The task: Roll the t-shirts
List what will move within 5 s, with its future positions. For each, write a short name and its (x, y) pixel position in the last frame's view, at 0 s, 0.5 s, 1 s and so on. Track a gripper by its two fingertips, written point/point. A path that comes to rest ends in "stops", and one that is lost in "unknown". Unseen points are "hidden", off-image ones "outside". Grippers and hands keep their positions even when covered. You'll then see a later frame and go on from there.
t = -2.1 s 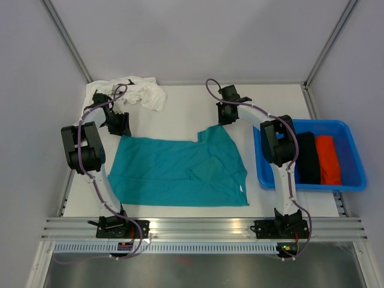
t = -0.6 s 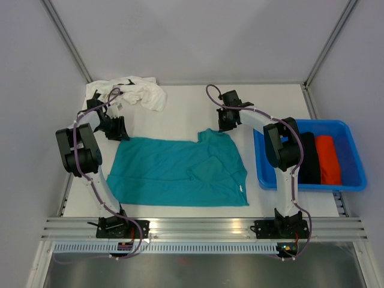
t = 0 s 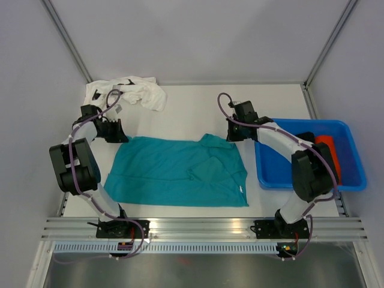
teal t-shirt: (179, 173) (178, 176) (176, 180) (176, 182) (176, 184) (176, 185) stops
robot's left gripper: (128, 141)/(128, 141) (122, 148)/(122, 148) (118, 153)/(118, 153) (118, 160)/(118, 160) (118, 168)/(118, 168) (117, 175)/(120, 178) (108, 164)/(115, 169) (114, 172)/(121, 175) (111, 164)/(119, 168) (120, 162)/(124, 165) (117, 181)/(119, 183)
robot's right gripper: (227, 139)/(227, 139) (234, 158)/(234, 158) (235, 171)/(235, 171) (236, 176)/(236, 176) (239, 182)/(239, 182) (236, 185)/(240, 185) (219, 172)/(219, 171) (211, 185)/(211, 185) (207, 190)/(207, 190) (208, 190)/(208, 190) (210, 192)/(210, 192)

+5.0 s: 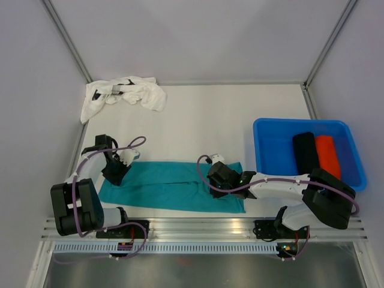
teal t-shirt: (174, 187) (173, 187) (173, 183) (173, 173) (172, 166) (171, 164) (171, 153) (171, 150) (170, 147) (177, 138) (177, 138)
robot's left gripper: (117, 182)/(119, 184) (112, 178)/(118, 185) (115, 164)/(122, 169) (110, 161)/(118, 163) (106, 149)/(116, 152) (104, 150)/(114, 152) (107, 154)/(117, 157) (110, 166)/(120, 168) (115, 170)/(124, 173) (125, 177)/(133, 182) (118, 166)/(128, 169)
robot's right gripper: (210, 192)/(210, 192) (212, 191)/(212, 191) (221, 171)/(221, 171) (222, 153)/(222, 153) (217, 137)/(217, 137) (225, 168)/(225, 168) (222, 122)/(222, 122) (221, 129)/(228, 129) (220, 123)/(220, 123) (213, 107)/(220, 108) (165, 171)/(171, 162)

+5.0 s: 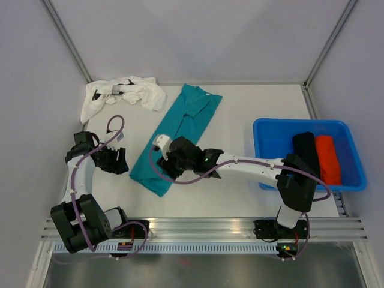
teal t-shirt: (177, 138) (177, 138) (178, 138) (182, 141) (187, 147) (188, 149) (189, 151) (190, 151) (190, 151) (189, 152) (189, 155)
robot's left gripper: (118, 166)/(128, 169) (117, 164)/(127, 167) (117, 165)/(127, 168) (119, 164)/(128, 167) (146, 162)/(153, 171) (162, 187)/(164, 200) (173, 188)/(174, 202) (172, 193)/(172, 207) (171, 197)/(171, 205) (171, 199)/(171, 199) (168, 198)/(168, 198)
robot's right gripper: (165, 171)/(171, 162) (159, 194)/(163, 185) (160, 195)/(163, 189) (178, 197)/(178, 197) (200, 210)/(205, 199) (193, 193)/(198, 192) (192, 192)/(197, 193) (192, 193)/(198, 194) (192, 193)/(198, 194) (193, 193)/(193, 193) (189, 198)/(189, 198)

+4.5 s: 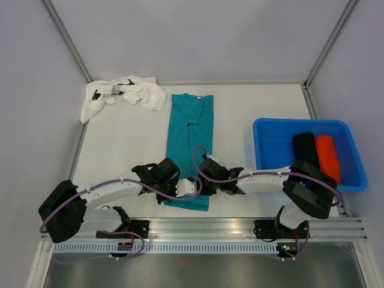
teal t-shirt: (189, 152) (189, 154) (189, 157) (189, 157) (188, 157) (187, 158) (187, 160) (187, 160) (187, 160) (187, 157) (187, 157)
robot's left gripper: (171, 200)/(171, 200) (168, 198)/(168, 198) (166, 199)/(166, 199) (167, 200)/(167, 209) (168, 205)/(168, 205) (162, 209)/(162, 209) (166, 207)/(164, 214) (181, 160)/(183, 166) (192, 141)/(195, 146) (192, 137)/(195, 142) (184, 130)/(189, 140)
robot's right gripper: (194, 193)/(194, 193) (188, 198)/(188, 198) (192, 196)/(198, 196) (205, 181)/(212, 182) (206, 180)/(206, 180) (208, 177)/(208, 177) (209, 176)/(215, 176) (201, 192)/(201, 192) (199, 217)/(199, 217) (199, 221)/(199, 221) (198, 205)/(205, 193)

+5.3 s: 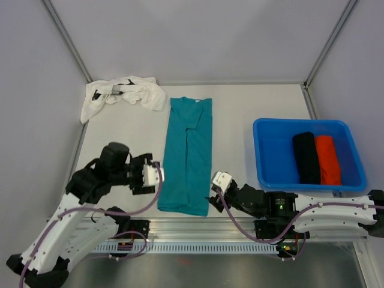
robot's left gripper: (154, 165)/(155, 184) (156, 194)/(150, 209) (163, 198)/(155, 210) (165, 203)/(160, 210) (166, 201)/(166, 201) (168, 185)/(168, 185) (165, 186)/(165, 186) (164, 189)/(164, 189) (163, 184)/(163, 184) (162, 184)/(162, 184) (162, 180)/(162, 180)
robot's right gripper: (205, 198)/(212, 183) (210, 215)/(208, 202) (206, 218)/(203, 207) (205, 212)/(205, 210) (205, 204)/(205, 204) (203, 193)/(203, 193) (202, 214)/(202, 214) (202, 203)/(202, 203) (203, 193)/(203, 193) (202, 185)/(202, 185) (205, 184)/(205, 184)

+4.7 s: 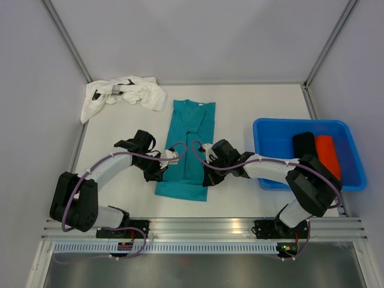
robot's left gripper: (162, 180)/(162, 180) (163, 180)/(163, 180) (166, 177)/(166, 177) (164, 177)/(164, 177) (160, 155)/(164, 163) (165, 184)/(161, 202) (164, 186)/(160, 200) (164, 191)/(164, 191) (167, 188)/(167, 188) (166, 192)/(166, 192) (161, 198)/(161, 198)
robot's right gripper: (204, 185)/(204, 185) (205, 183)/(206, 182) (205, 182)/(205, 182) (203, 188)/(203, 188) (205, 187)/(205, 187) (205, 187)/(205, 187) (206, 188)/(206, 188) (204, 181)/(207, 176) (205, 202)/(206, 189) (202, 196)/(202, 196) (199, 202)/(199, 202)

